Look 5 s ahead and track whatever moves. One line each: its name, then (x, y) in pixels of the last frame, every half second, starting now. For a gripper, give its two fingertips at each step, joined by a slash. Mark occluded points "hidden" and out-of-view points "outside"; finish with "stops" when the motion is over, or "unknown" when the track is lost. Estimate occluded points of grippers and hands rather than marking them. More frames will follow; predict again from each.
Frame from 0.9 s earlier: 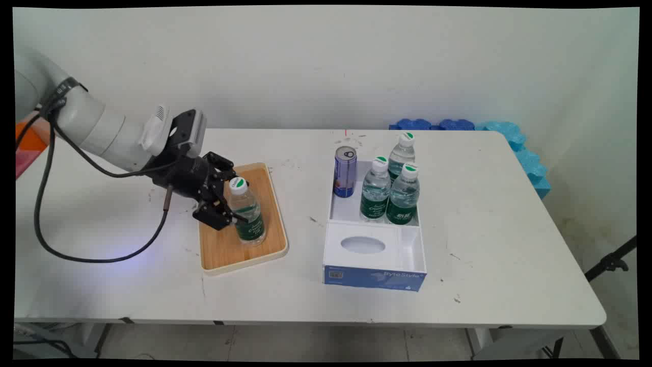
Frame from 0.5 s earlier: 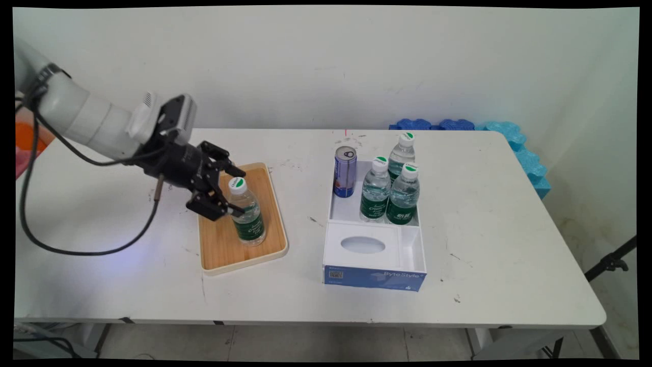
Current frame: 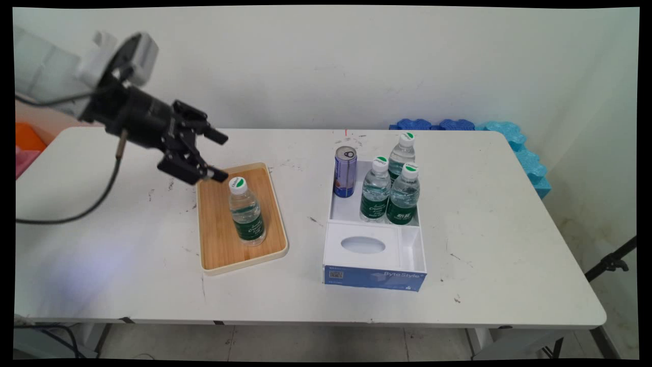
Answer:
water bottle with green label: (375, 191) (375, 191) (375, 191) (375, 191) (375, 191) (375, 191) (375, 191) (375, 191) (374, 191) (359, 183) (329, 160)
black robot gripper: (224, 177)/(225, 140) (256, 135)/(249, 100) (313, 110)/(296, 81) (349, 134)/(331, 103) (362, 169)/(347, 136) (373, 192)/(361, 159) (377, 198)/(368, 165) (381, 198)/(373, 169) (381, 193)/(374, 172) (364, 184)/(357, 163) (333, 161)/(327, 138)

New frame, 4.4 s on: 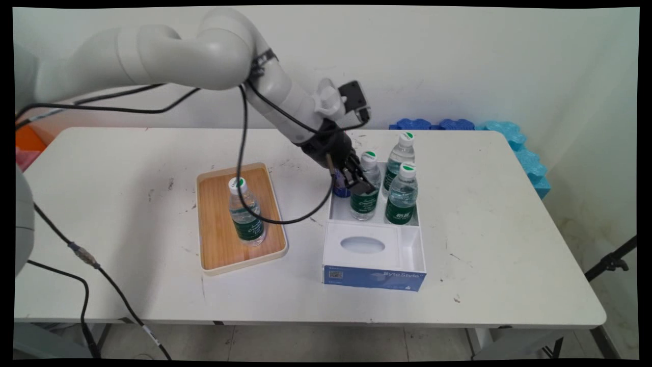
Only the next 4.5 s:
water bottle with green label: (365, 188) (335, 164) (305, 141) (269, 125) (224, 148) (190, 170) (195, 186) (202, 199) (209, 207) (211, 213)
black robot gripper: (371, 189)/(364, 168) (339, 166)/(333, 143) (308, 143)/(302, 118) (271, 127)/(266, 101) (226, 150)/(224, 126) (190, 172)/(191, 149) (195, 188)/(194, 164) (201, 202)/(200, 178) (208, 210)/(207, 186) (210, 218)/(207, 184)

